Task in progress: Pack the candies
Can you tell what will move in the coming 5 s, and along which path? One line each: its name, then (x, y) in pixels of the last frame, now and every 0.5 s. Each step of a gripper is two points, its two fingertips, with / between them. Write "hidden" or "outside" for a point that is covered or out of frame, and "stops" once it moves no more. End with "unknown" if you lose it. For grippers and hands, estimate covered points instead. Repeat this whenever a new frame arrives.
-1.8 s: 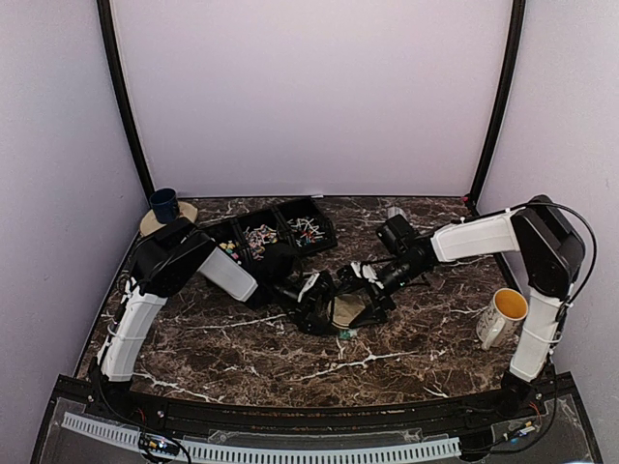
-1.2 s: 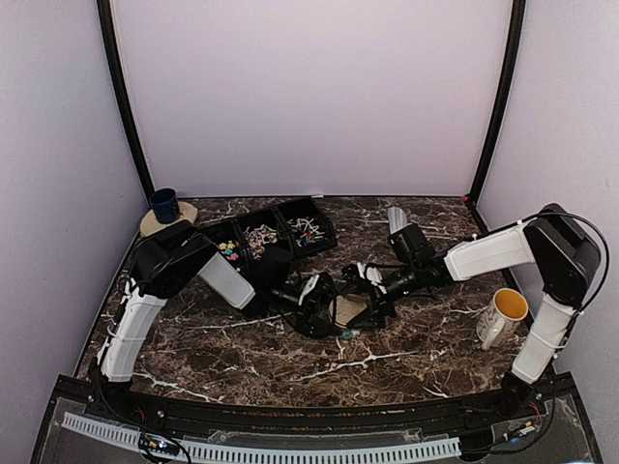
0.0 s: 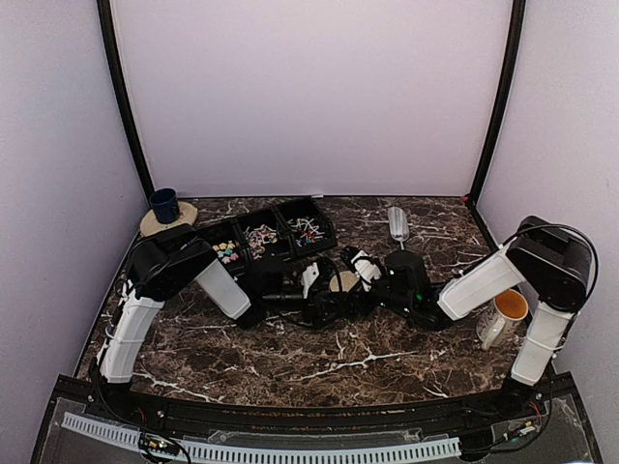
gold jar lid: (345, 284) (344, 284) (343, 290) (341, 307) (339, 314) (339, 314) (339, 314) (339, 315) (339, 318) stops
clear candy jar: (344, 297) (344, 297) (343, 302) (341, 317) (339, 323) (339, 323) (339, 323) (339, 324) (338, 326) stops
robot's left gripper: (338, 287)/(346, 310) (338, 286)/(346, 308) (338, 290)/(341, 313) (341, 310)/(330, 335) (340, 315)/(328, 339) (341, 315)/(328, 339) (341, 315)/(328, 339) (341, 315)/(328, 339) (341, 317)/(327, 341) stops
robot's right gripper: (328, 297)/(351, 272) (333, 306)/(354, 276) (354, 315)/(368, 281) (356, 311)/(355, 272) (349, 306)/(348, 267) (340, 321)/(344, 282) (340, 297)/(347, 255) (338, 322)/(346, 283) (352, 300)/(344, 259) (357, 336)/(337, 304) (349, 336)/(328, 304)

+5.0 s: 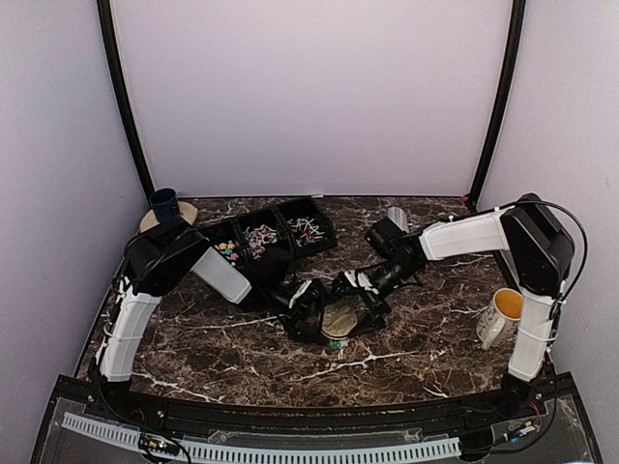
gold jar lid: (339, 320) (339, 320) (341, 316) (341, 299) (341, 283) (341, 285) (341, 288) (341, 292) (343, 295) stops
clear candy jar: (338, 329) (338, 329) (341, 326) (341, 310) (341, 296) (341, 297) (341, 300) (341, 303) stops
robot's left gripper: (341, 320)/(325, 344) (341, 320)/(326, 344) (342, 316)/(331, 341) (336, 297)/(339, 321) (334, 287)/(345, 308) (332, 289)/(344, 312) (331, 292)/(338, 320) (334, 293)/(338, 322) (332, 294)/(330, 322) stops
robot's right gripper: (349, 336)/(329, 303) (346, 337)/(328, 308) (345, 336)/(336, 305) (335, 314)/(345, 284) (329, 297)/(350, 269) (330, 303)/(350, 274) (338, 314)/(356, 283) (353, 314)/(368, 281) (354, 246)/(377, 216) (332, 282)/(353, 252) (326, 295)/(350, 266)

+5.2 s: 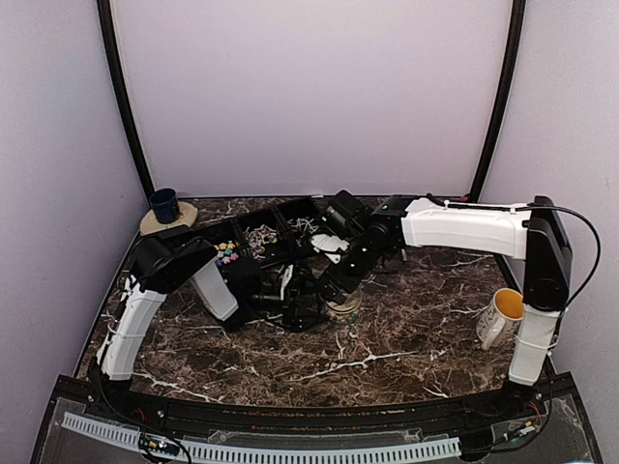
gold jar lid: (343, 298) (343, 298) (343, 298) (343, 298) (343, 298) (347, 296) (351, 294) (356, 292) (357, 290) (357, 289) (356, 284)
clear candy jar: (342, 306) (342, 306) (342, 306) (342, 306) (342, 306) (346, 305) (349, 304) (353, 301) (354, 299) (354, 298) (354, 294)
robot's left gripper: (328, 291)/(326, 319) (324, 287)/(321, 315) (324, 287)/(321, 315) (324, 287)/(321, 316) (324, 287)/(321, 316) (325, 287)/(322, 315) (336, 285)/(335, 313) (348, 289)/(341, 317) (354, 292)/(345, 318) (350, 292)/(346, 316) (347, 287)/(349, 311)
robot's right gripper: (324, 297)/(349, 268) (324, 302)/(347, 271) (325, 305)/(347, 276) (329, 308)/(351, 279) (331, 308)/(352, 282) (337, 301)/(359, 278) (341, 301)/(362, 279) (343, 301)/(363, 279) (345, 303)/(364, 281) (344, 301)/(364, 279) (342, 294)/(365, 275)

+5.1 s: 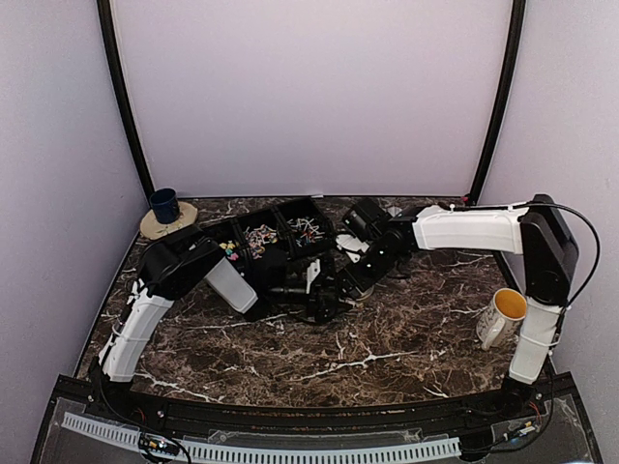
robot's right gripper: (341, 293)/(365, 275) (341, 289)/(368, 272) (343, 295)/(372, 276) (346, 298)/(375, 279) (347, 305)/(376, 284) (349, 314)/(378, 292) (362, 298)/(390, 278) (358, 291)/(384, 269) (342, 285)/(366, 264) (340, 286)/(363, 265) (349, 296)/(372, 275)

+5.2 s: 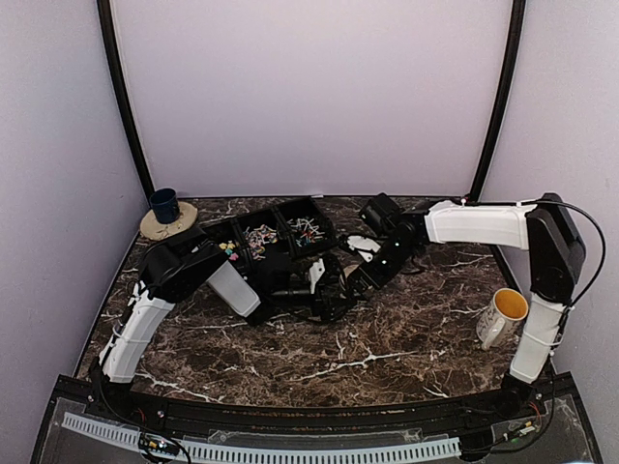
robot's right gripper: (351, 297)/(375, 277) (353, 306)/(376, 283) (353, 314)/(376, 290) (365, 292)/(392, 271) (346, 282)/(374, 264) (346, 283)/(372, 265) (344, 285)/(364, 263) (347, 292)/(361, 265) (346, 295)/(358, 267) (347, 297)/(360, 270) (352, 301)/(366, 274)

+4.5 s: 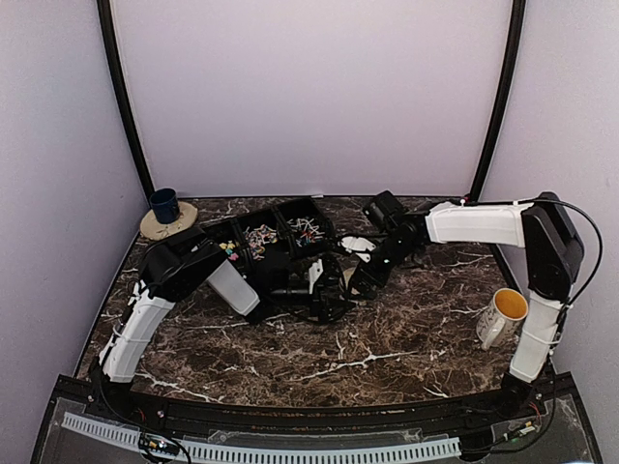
gold jar lid: (358, 282) (359, 283) (359, 284) (359, 285) (357, 291) (354, 301) stops
clear candy jar: (356, 293) (357, 294) (357, 294) (357, 295) (356, 301) (353, 309) stops
robot's left gripper: (346, 284)/(351, 307) (347, 285)/(351, 308) (348, 287)/(351, 310) (348, 287)/(351, 310) (348, 293)/(346, 316) (349, 303)/(341, 326) (348, 306)/(338, 328) (348, 306)/(338, 328) (349, 305)/(339, 327) (348, 305)/(338, 327) (345, 300)/(338, 323)
robot's right gripper: (348, 297)/(361, 271) (352, 301)/(367, 275) (353, 307)/(369, 278) (365, 323)/(380, 293) (370, 305)/(376, 269) (361, 302)/(350, 266) (359, 313)/(344, 279) (359, 320)/(343, 287) (357, 321)/(343, 288) (354, 320)/(344, 291) (349, 316)/(346, 287)

